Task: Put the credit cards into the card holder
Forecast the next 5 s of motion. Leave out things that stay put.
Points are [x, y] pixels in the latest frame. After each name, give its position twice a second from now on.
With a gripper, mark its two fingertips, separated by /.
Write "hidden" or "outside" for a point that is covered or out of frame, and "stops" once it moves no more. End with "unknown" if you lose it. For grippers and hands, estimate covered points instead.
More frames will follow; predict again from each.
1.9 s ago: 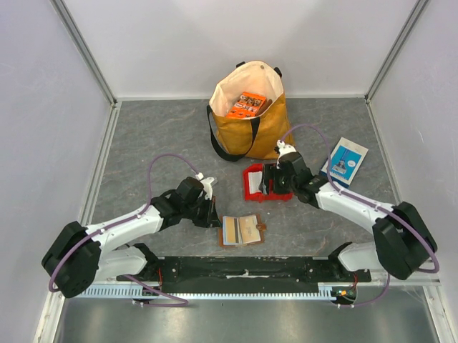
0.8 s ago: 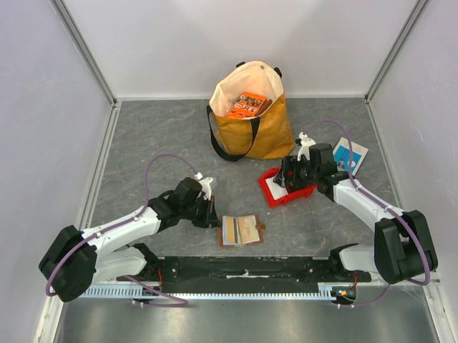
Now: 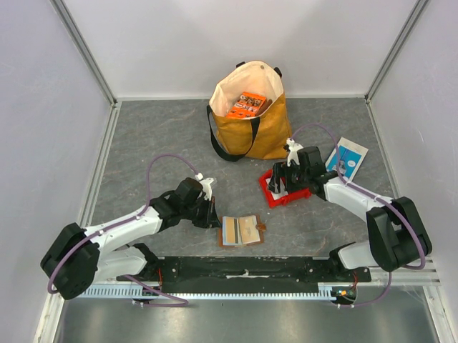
gold credit card: hidden hidden hidden hidden [285, 183] [287, 181] [287, 177] [264, 192] [232, 223] [228, 228] [229, 228]
robot's right gripper: [268, 188]/[284, 185] [270, 185]/[283, 183] [276, 183]/[280, 182] [278, 181]/[278, 181] [283, 178]/[283, 178] [285, 180]/[285, 180] [290, 167]/[290, 167] [264, 187]/[264, 187] [231, 220]/[231, 220] stops

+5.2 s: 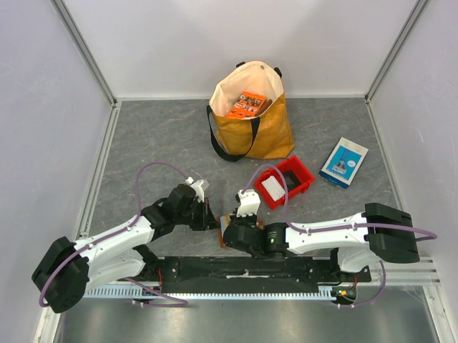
gold credit card: [230, 228] [229, 226] [228, 227] [226, 227] [225, 227] [225, 227] [227, 228] hidden [243, 220] [240, 222] [242, 227]
robot's right gripper: [231, 221]/[231, 221] [229, 219]/[229, 219] [227, 222]/[227, 222] [226, 221]/[226, 221] [226, 223]/[226, 223] [225, 222]/[225, 222] [227, 224]/[227, 224] [236, 219]/[236, 219] [252, 217]/[252, 217] [239, 217]/[239, 217] [243, 222]/[243, 222]

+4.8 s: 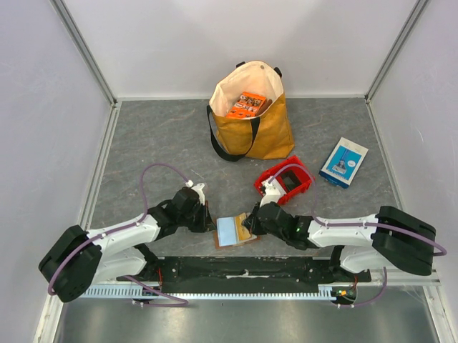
gold credit card: [243, 227] [241, 227] [240, 228] [238, 230] [233, 232] [230, 232] [227, 233] [223, 233] [223, 232] stops
robot's right gripper: [243, 222]/[243, 222] [240, 223]/[240, 223] [239, 225]/[239, 225] [239, 227]/[239, 227] [230, 229]/[230, 229] [231, 227]/[243, 227] [227, 233]/[233, 232] [229, 233]/[230, 233] [228, 232]/[231, 231] [248, 182]/[266, 179] [270, 181]/[288, 178]

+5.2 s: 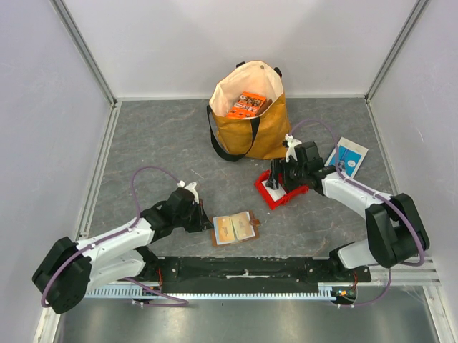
black credit card: hidden hidden hidden hidden [283, 181] [273, 188] [263, 196] [253, 204] [232, 226] [226, 227] [225, 227]
robot's right gripper: [267, 184]/[284, 182] [266, 187]/[280, 184] [268, 185]/[278, 183] [276, 180]/[277, 180] [280, 180]/[280, 180] [282, 180]/[282, 180] [276, 166]/[276, 166] [256, 197]/[256, 197] [231, 223]/[231, 223] [226, 220]/[226, 220] [224, 220]/[224, 220]

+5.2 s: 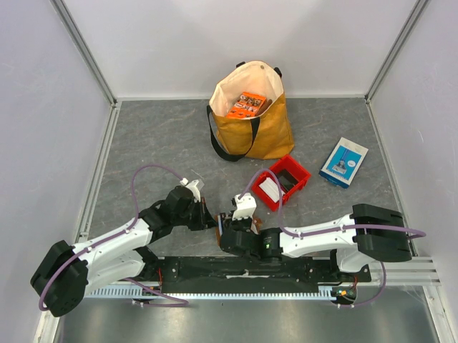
black credit card: [225, 227] [232, 224] [237, 221] [244, 219] [241, 221] [240, 228] [239, 229] [238, 228] [237, 230] [234, 231] [232, 232]
robot's right gripper: [225, 221]/[225, 221] [231, 219]/[231, 219] [236, 216]/[236, 216] [249, 212]/[249, 212] [238, 214]/[238, 214] [241, 225]/[241, 225] [239, 223]/[239, 223] [237, 225]/[237, 225] [241, 227]/[241, 227] [234, 227]/[234, 227] [234, 226]/[242, 226]

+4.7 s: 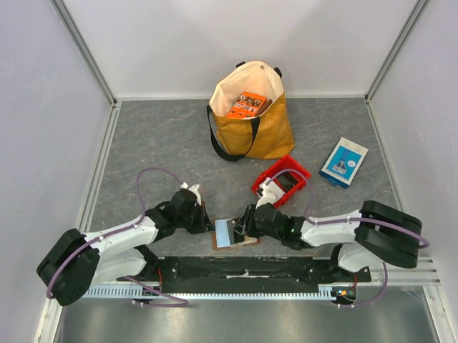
black credit card: hidden hidden hidden hidden hidden hidden hidden [277, 183] [278, 181] [279, 180] [282, 175]
robot's right gripper: [233, 226]/[238, 227] [230, 228]/[238, 228] [227, 233]/[232, 232] [245, 192]/[256, 190] [265, 182]/[279, 178] [263, 187]/[276, 183] [264, 186]/[274, 184] [269, 184]/[272, 183] [275, 178]/[275, 178] [276, 179]/[276, 179] [278, 181]/[278, 181]

